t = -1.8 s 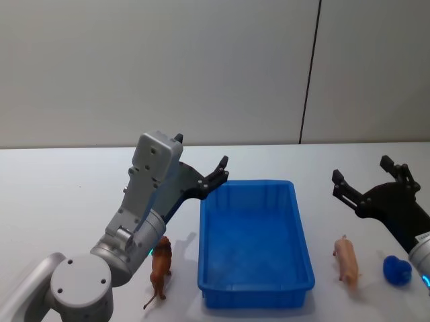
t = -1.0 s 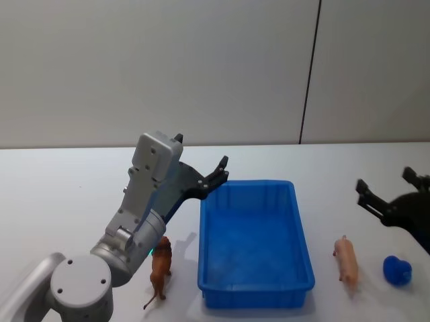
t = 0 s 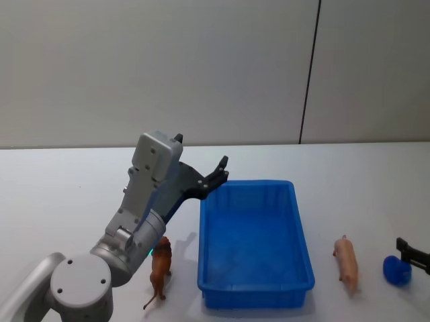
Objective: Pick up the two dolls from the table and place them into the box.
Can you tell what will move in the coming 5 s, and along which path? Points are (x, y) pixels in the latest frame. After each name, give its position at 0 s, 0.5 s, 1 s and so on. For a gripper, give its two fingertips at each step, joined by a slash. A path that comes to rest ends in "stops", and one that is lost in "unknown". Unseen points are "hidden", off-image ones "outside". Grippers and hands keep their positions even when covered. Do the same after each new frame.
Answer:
blue rubber duck: (397, 270) (397, 270) (398, 270) (399, 266) (397, 244) (384, 208) (340, 205) (295, 222) (271, 236) (262, 235) (253, 233)
robot's right gripper: (399, 245)/outside (390, 261)/(426, 246) (384, 273)/(415, 260) (390, 273)/(408, 265) (394, 249)/(409, 243) (380, 208)/(391, 202) (336, 204)/(343, 198) (288, 224)/(294, 217) (262, 238)/(279, 217) (277, 234)/(302, 207) (314, 243)/(342, 220)

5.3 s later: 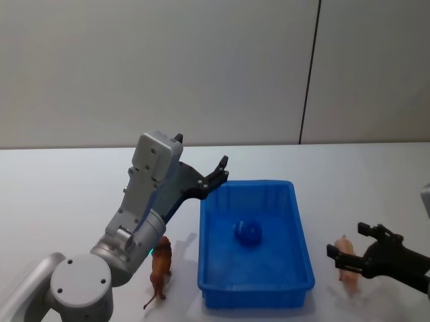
pink toy pig: (347, 262) (347, 262) (347, 262) (348, 259) (345, 243) (339, 219) (326, 199) (289, 209) (260, 270) stops
robot's right gripper: (330, 252)/(359, 230) (342, 269)/(371, 249) (336, 283)/(364, 264) (335, 279)/(356, 266) (347, 265)/(359, 259) (346, 238)/(358, 231) (324, 213)/(335, 204) (288, 220)/(298, 210) (269, 233)/(290, 210) (297, 227)/(324, 201) (329, 228)/(358, 205)

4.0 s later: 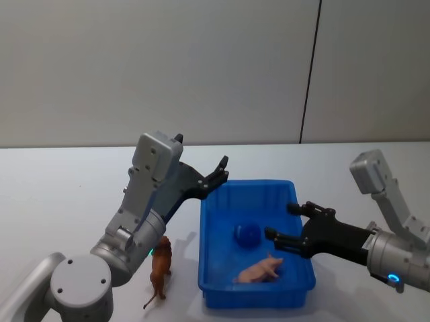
brown toy lion: (161, 265) (161, 265) (161, 265) (161, 265) (161, 265) (161, 265) (161, 265) (161, 265) (163, 264) (166, 250) (174, 216)
robot's left gripper: (180, 135)/(223, 157) (180, 135)/(223, 157) (180, 136)/(223, 158) (157, 153)/(201, 173) (140, 194)/(184, 212) (145, 228)/(187, 245) (143, 246)/(183, 263) (141, 256)/(181, 272) (151, 263)/(175, 273) (156, 255)/(168, 260) (153, 210)/(165, 215)
robot's right gripper: (269, 233)/(290, 210) (297, 227)/(324, 201) (329, 228)/(358, 205) (339, 228)/(368, 206) (342, 229)/(371, 206) stops

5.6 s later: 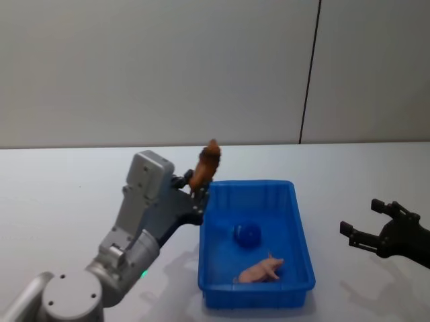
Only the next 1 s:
blue rubber duck: (247, 235) (244, 231) (265, 240)
brown toy lion: (204, 171) (221, 228) (223, 240)
robot's left gripper: (192, 172)/(205, 179) (214, 174)/(234, 185) (212, 169)/(249, 190)

